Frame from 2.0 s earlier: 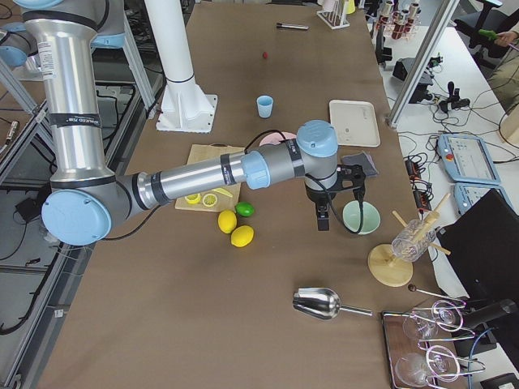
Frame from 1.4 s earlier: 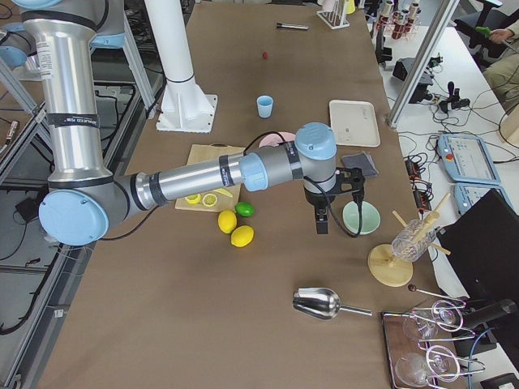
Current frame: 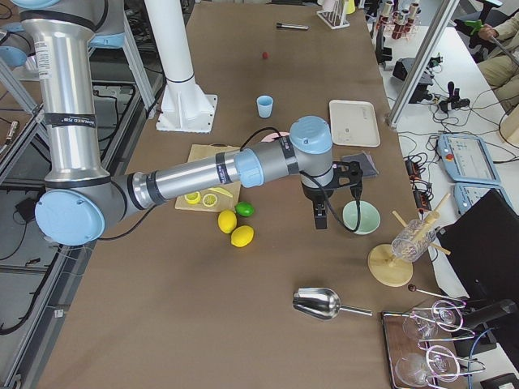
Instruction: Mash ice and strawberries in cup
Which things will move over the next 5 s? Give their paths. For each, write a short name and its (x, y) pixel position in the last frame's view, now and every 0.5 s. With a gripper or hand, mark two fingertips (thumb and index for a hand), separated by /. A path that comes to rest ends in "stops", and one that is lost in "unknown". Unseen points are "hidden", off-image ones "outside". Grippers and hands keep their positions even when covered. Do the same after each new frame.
human hand on the left: (481, 29)/(479, 35) (474, 33)/(472, 39) (475, 43)/(473, 48) (476, 54)/(475, 58) outside outside outside outside (492, 52)/(489, 57) outside outside
robot's right gripper: (322, 199)/(323, 226) (319, 200)/(320, 227) (321, 191)/(323, 219) (318, 168)/(323, 195) (320, 158)/(327, 182) (321, 147)/(326, 166) (309, 129)/(312, 148) (295, 125)/(297, 143) (284, 133)/(284, 150) (279, 142)/(279, 156) (276, 143)/(277, 158)

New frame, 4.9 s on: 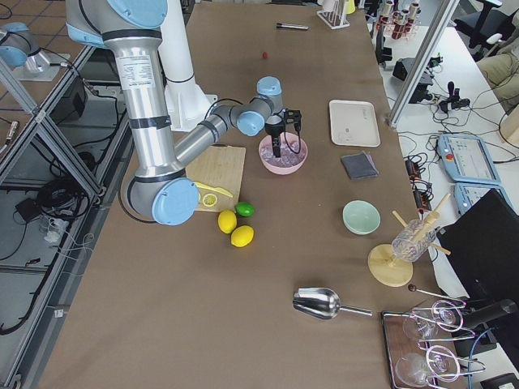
clear ice cube: (279, 160) (279, 160) (279, 160) (279, 160) (280, 160) (279, 159) (278, 158) (281, 150) (284, 138) (284, 118) (284, 99)
robot's right gripper: (276, 143)/(277, 157) (276, 145)/(277, 160) (278, 145)/(278, 161) (281, 144)/(279, 159) (282, 145)/(280, 161) (280, 147)/(277, 162) (279, 152)/(278, 160) (279, 144)/(278, 152) (285, 131)/(284, 140) (290, 102)/(290, 112) (285, 87)/(286, 95)

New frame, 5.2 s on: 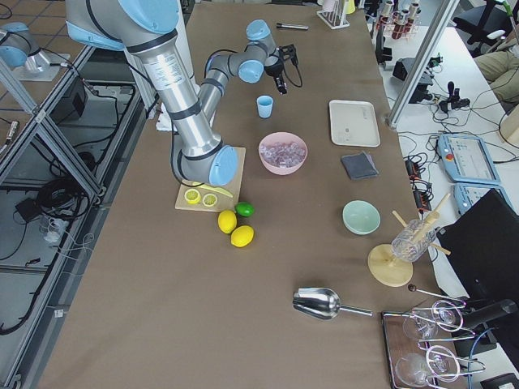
clear ice cube: (284, 92) (278, 93) (273, 96) hidden hidden hidden hidden hidden hidden hidden hidden
human hand on the left: (502, 43)/(497, 49) (495, 37)/(491, 43) (487, 34)/(481, 39) stops
robot's right gripper: (283, 85)/(285, 93) (274, 85)/(277, 92) (269, 90)/(272, 97) (268, 93)/(271, 100) (265, 93)/(268, 100) (263, 94)/(267, 101) (263, 93)/(267, 100) (263, 91)/(268, 100) (270, 84)/(277, 97) (284, 83)/(291, 98) (295, 96)/(301, 111)

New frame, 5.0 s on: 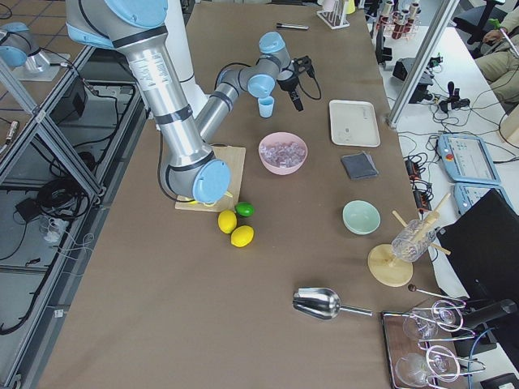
human hand on the left: (488, 34)/(483, 41) (483, 33)/(478, 39) (478, 32)/(473, 38) (473, 32)/(467, 36) (467, 32)/(463, 36) (461, 32)/(459, 36) (458, 32)/(457, 36) (458, 32)/(457, 36) (457, 32)/(457, 36) (461, 32)/(460, 37) (466, 32)/(462, 37)
human hand on the right: outside outside outside (507, 69)/(504, 74) (500, 72)/(498, 78) (493, 76)/(492, 82) (490, 78)/(489, 83) (490, 78)/(489, 83) (490, 78)/(488, 83) (493, 76)/(492, 82) (497, 74)/(495, 80)
robot's right gripper: (296, 97)/(302, 113) (301, 123)/(307, 139) (298, 148)/(305, 163) (293, 157)/(300, 172) (289, 158)/(296, 173) (286, 159)/(292, 174) (285, 162)/(290, 173) (284, 161)/(287, 171) (283, 161)/(285, 170) (283, 161)/(285, 169) (284, 161)/(285, 164)

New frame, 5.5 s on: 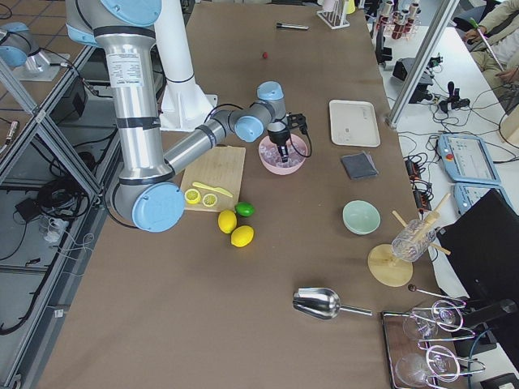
human hand on the left: (470, 32)/(465, 37) (478, 31)/(473, 37) (482, 31)/(477, 37) (476, 32)/(471, 37) (469, 33)/(464, 37) outside outside outside outside outside outside
human hand on the right: (500, 73)/(499, 78) (507, 71)/(505, 76) (512, 69)/(510, 76) (510, 70)/(508, 77) (508, 72)/(507, 78) (503, 75)/(501, 81) (496, 79)/(493, 85) stops
robot's right gripper: (285, 161)/(285, 161) (285, 155)/(286, 159) (283, 145)/(287, 160) (287, 141)/(290, 157) (289, 145)/(291, 160) (287, 149)/(288, 163) (285, 150)/(286, 163) (284, 152)/(285, 162) (286, 153)/(287, 163) (287, 155)/(288, 165) (284, 159)/(285, 164)

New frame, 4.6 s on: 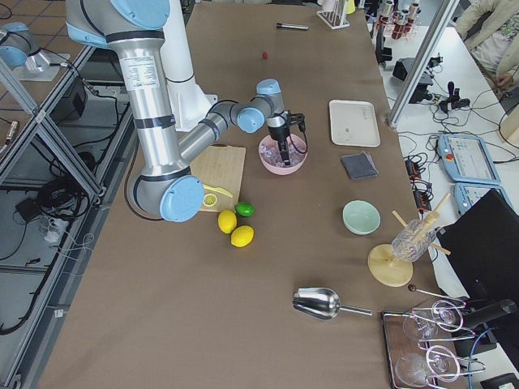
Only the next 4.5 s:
clear ice cube: (289, 161) (288, 161) (290, 149) (294, 129) (297, 109) (296, 98) (292, 92) (287, 86) (282, 88) (281, 88)
human hand on the right: (499, 78)/(496, 83) (499, 78)/(496, 83) (499, 78)/(496, 83) (499, 78)/(496, 83) (499, 78)/(496, 83) (498, 76)/(496, 81) (498, 73)/(495, 78) (497, 69)/(494, 74) (493, 64)/(489, 69) (497, 70)/(493, 75)
robot's right gripper: (286, 155)/(288, 165) (284, 160)/(285, 164) (285, 156)/(285, 159) (288, 137)/(289, 140) (293, 112)/(294, 115) (291, 94)/(293, 97) (286, 90)/(288, 92) (281, 88)/(283, 90) (276, 89)/(278, 92) (275, 90)/(278, 92)

